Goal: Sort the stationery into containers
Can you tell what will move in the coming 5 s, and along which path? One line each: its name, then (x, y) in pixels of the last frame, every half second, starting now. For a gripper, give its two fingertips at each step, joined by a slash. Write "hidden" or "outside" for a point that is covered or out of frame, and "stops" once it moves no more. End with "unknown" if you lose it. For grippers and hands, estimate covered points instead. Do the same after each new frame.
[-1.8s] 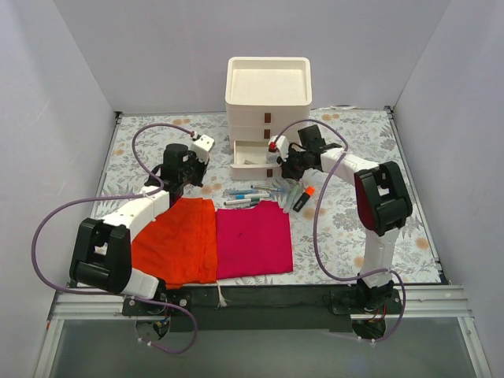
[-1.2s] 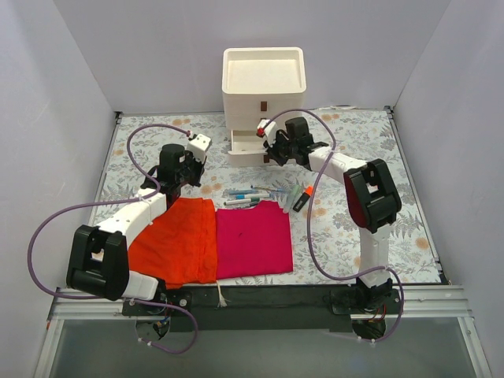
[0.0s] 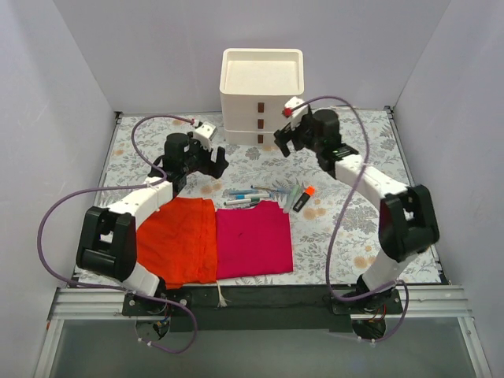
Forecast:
cream bottom drawer: (261, 136) (261, 136) (261, 136) (260, 137) (259, 147) (259, 157) (259, 158) (263, 155) stops
cream middle drawer: (261, 122) (261, 122) (261, 122) (261, 123) (261, 130) (261, 136) stops
robot's left gripper: (209, 153)/(228, 163) (248, 130)/(258, 129) (256, 126)/(262, 126) (262, 126)/(264, 126) (260, 140)/(261, 140) (261, 153)/(263, 154) (263, 153)/(264, 153) (265, 144)/(266, 144) (264, 146)/(265, 146) (264, 146)/(265, 146) (259, 146)/(260, 147)
robot's right gripper: (276, 141)/(294, 124) (296, 148)/(308, 144) (293, 147)/(302, 146) (293, 149)/(301, 149) (294, 152)/(301, 152) (295, 158)/(300, 157) (292, 177)/(294, 177) (287, 162)/(289, 164) (283, 160)/(285, 162) (277, 169)/(277, 168) (282, 195)/(282, 195)

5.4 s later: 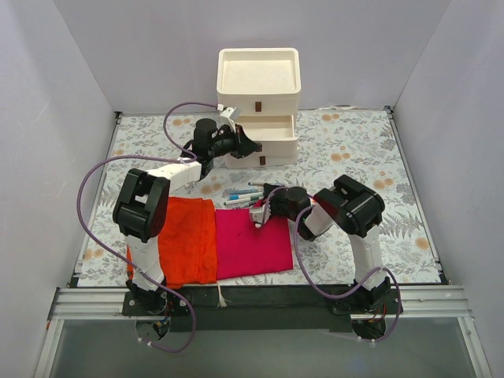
robot's left gripper: (260, 146)/(261, 146) (259, 147)/(260, 147) (257, 144)/(258, 144) (259, 146)/(260, 146) (261, 147)/(262, 147) (270, 146)/(270, 146) (269, 146)/(270, 146) (269, 144)/(274, 147) (250, 125)/(260, 135) (227, 168)/(236, 183) (225, 173)/(237, 185)
robot's right gripper: (264, 184)/(264, 184) (253, 153)/(253, 153) (250, 156)/(250, 156) (254, 164)/(254, 164) (254, 166)/(254, 166) (255, 160)/(255, 160) (259, 157)/(259, 157) (267, 166)/(267, 166) (272, 174)/(279, 156) (298, 188)/(305, 175) (314, 216)/(318, 206)

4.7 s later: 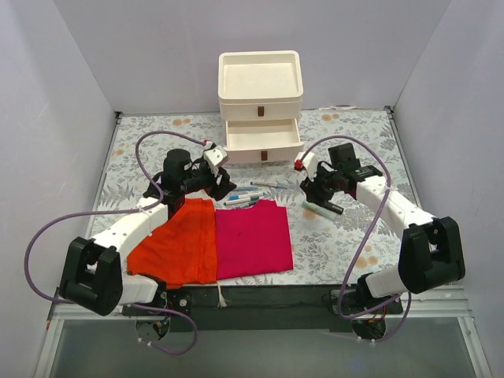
pale green highlighter: (318, 209) (317, 209) (317, 209) (319, 198) (306, 143) (279, 138) (276, 140) (274, 142) stops
robot's left gripper: (226, 171)/(236, 185) (226, 170)/(237, 181) (226, 168)/(238, 179) (224, 167)/(236, 178) (214, 156)/(228, 166) (212, 160)/(227, 169) (212, 160)/(227, 169) (213, 159)/(228, 168) (208, 158)/(226, 166) stops
robot's right gripper: (306, 200)/(312, 189) (316, 216)/(321, 206) (320, 215)/(324, 206) (326, 208)/(328, 203) (312, 146)/(314, 139) (284, 137)/(284, 131) (278, 141)/(280, 131) (295, 138)/(300, 126) (323, 215)/(329, 196) (321, 211)/(327, 195) (327, 195)/(327, 195)

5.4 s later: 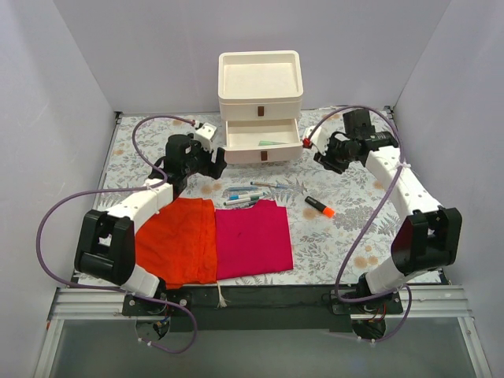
pale green highlighter: (273, 143) (273, 143) (273, 143) (273, 143) (273, 143) (273, 143) hidden hidden hidden (273, 127) hidden
robot's left gripper: (208, 154)/(226, 164) (201, 145)/(219, 154) (199, 142)/(218, 151) (199, 147)/(218, 155) (195, 145)/(214, 154) (194, 144)/(214, 152) (193, 147)/(213, 155) (193, 148)/(213, 156) (195, 147)/(214, 155) (195, 150)/(214, 158) (194, 153)/(213, 161)
robot's right gripper: (325, 169)/(327, 162) (322, 206)/(327, 191) (320, 214)/(325, 200) (317, 208)/(318, 205) (316, 160)/(316, 156) (291, 140)/(290, 135) (275, 135)/(274, 130) (272, 127)/(274, 107) (272, 156)/(272, 156) (272, 156)/(272, 156) (264, 149)/(264, 149)

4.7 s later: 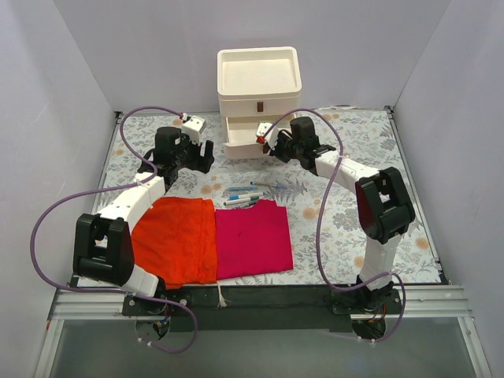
cream middle drawer: (262, 136) (258, 135) (257, 116) (257, 122) stops
robot's left gripper: (195, 151)/(214, 159) (194, 156)/(213, 164) (195, 160)/(213, 167) (195, 162)/(213, 170) (194, 164)/(213, 171) (193, 166)/(212, 173) (194, 166)/(212, 174) (213, 133)/(233, 138) (243, 125)/(255, 128) (243, 125)/(249, 127) (219, 133)/(232, 136)
robot's right gripper: (270, 149)/(270, 149) (257, 151)/(257, 151) (258, 104)/(258, 104) (266, 130)/(266, 130) (265, 150)/(265, 150) (264, 142)/(264, 142) (263, 137)/(263, 137) (276, 133)/(293, 122) (272, 133)/(281, 129) (261, 113)/(268, 107) (250, 117)/(257, 112)

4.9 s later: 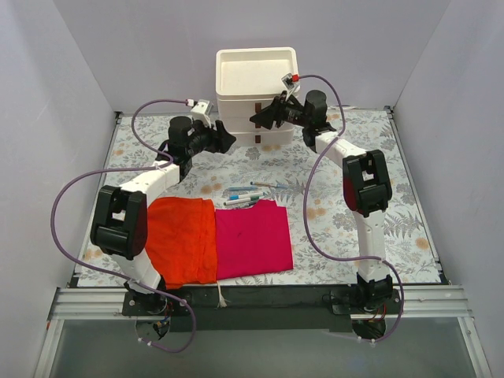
robot's left gripper: (222, 134)/(236, 138) (218, 136)/(231, 140) (218, 145)/(231, 149) (219, 145)/(232, 149) (219, 148)/(232, 151) (220, 142)/(233, 145) (216, 153)/(229, 156) (212, 156)/(226, 159) (210, 154)/(223, 157) stops
robot's right gripper: (251, 117)/(257, 113) (251, 112)/(258, 112) (264, 110)/(270, 116) (257, 114)/(261, 118) (253, 131)/(260, 130) (252, 126)/(258, 123) (243, 121)/(252, 118) (246, 112)/(253, 110) (248, 110)/(252, 109) (250, 110)/(250, 110) (255, 119)/(255, 119)

